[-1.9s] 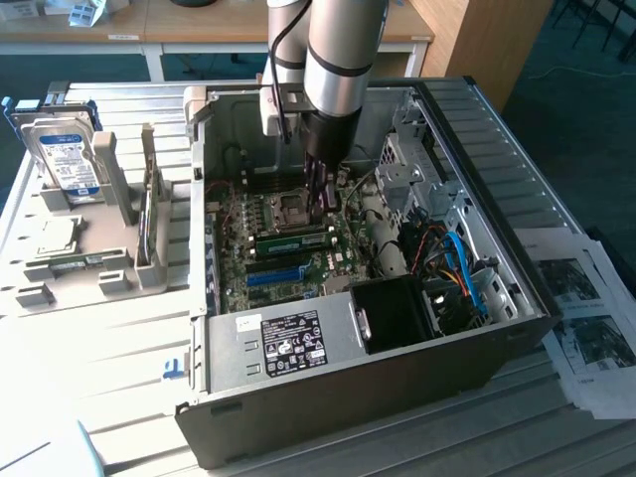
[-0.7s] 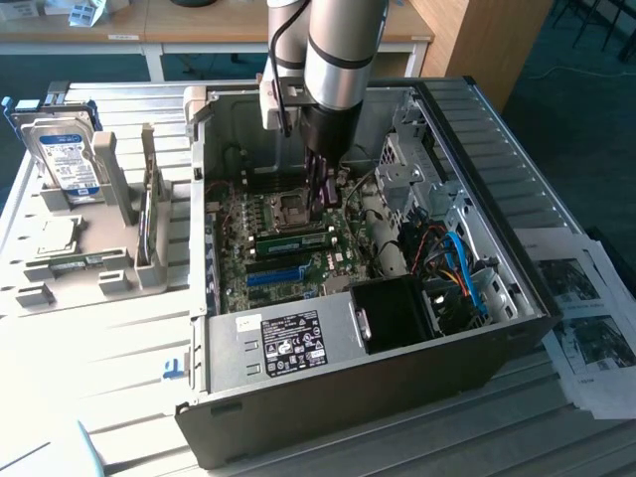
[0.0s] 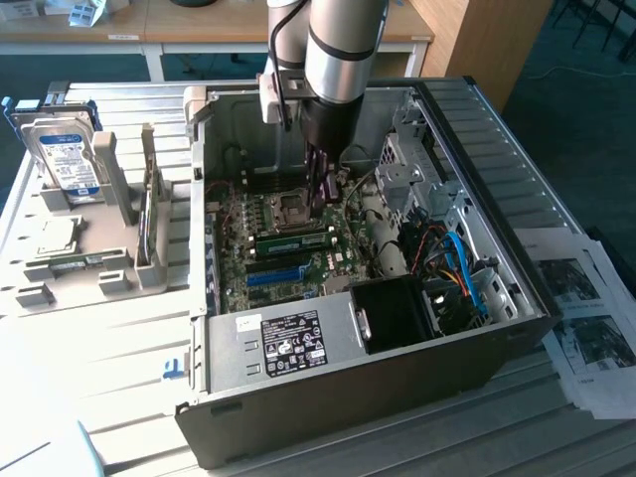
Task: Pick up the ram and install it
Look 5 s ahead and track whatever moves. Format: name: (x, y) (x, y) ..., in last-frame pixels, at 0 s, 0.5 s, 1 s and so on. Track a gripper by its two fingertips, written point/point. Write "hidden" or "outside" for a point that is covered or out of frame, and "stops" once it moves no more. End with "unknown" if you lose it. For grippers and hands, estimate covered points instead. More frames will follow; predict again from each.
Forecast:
robot gripper: (313, 218)/(309, 206) (314, 216)/(310, 204) (315, 214)/(311, 203) (315, 213)/(311, 201) (315, 211)/(311, 200) (316, 209)/(312, 198) (316, 208)/(312, 197) (316, 206)/(312, 195) stops

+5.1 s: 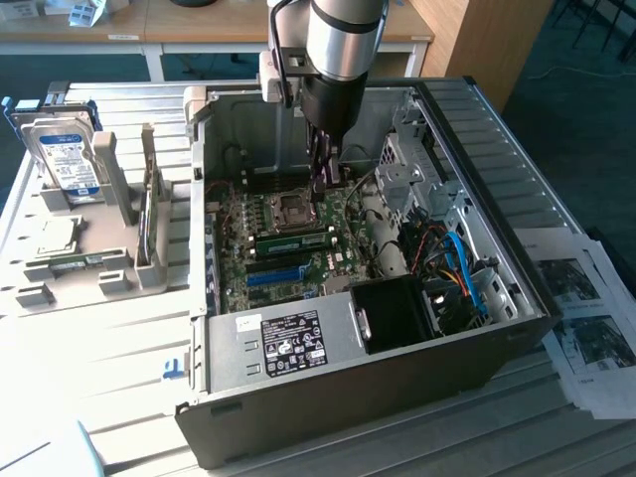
robot gripper: (315, 202)/(314, 200) (315, 202)/(314, 200) (315, 202)/(314, 200) (315, 202)/(314, 200) (318, 201)/(317, 199) (322, 201)/(321, 199) (327, 200)/(326, 198) (331, 200)/(330, 198) stops

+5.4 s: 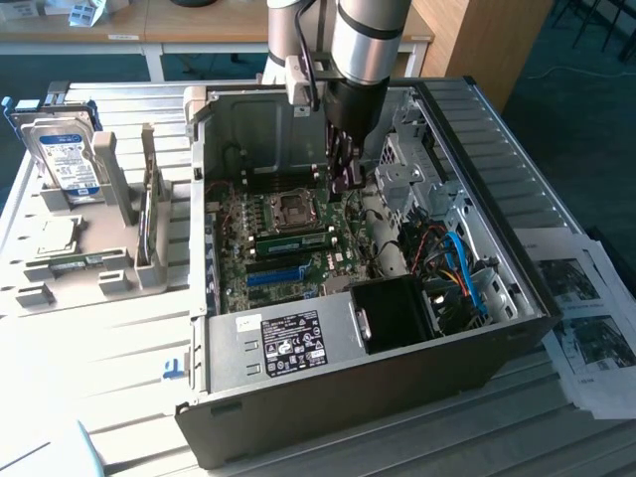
robot gripper: (334, 203)/(333, 201) (334, 204)/(333, 202) (333, 206)/(332, 204) (333, 208)/(332, 206) (333, 209)/(332, 207) (333, 211)/(332, 209) (333, 211)/(332, 209) (333, 213)/(332, 211) (332, 215)/(331, 213) stops

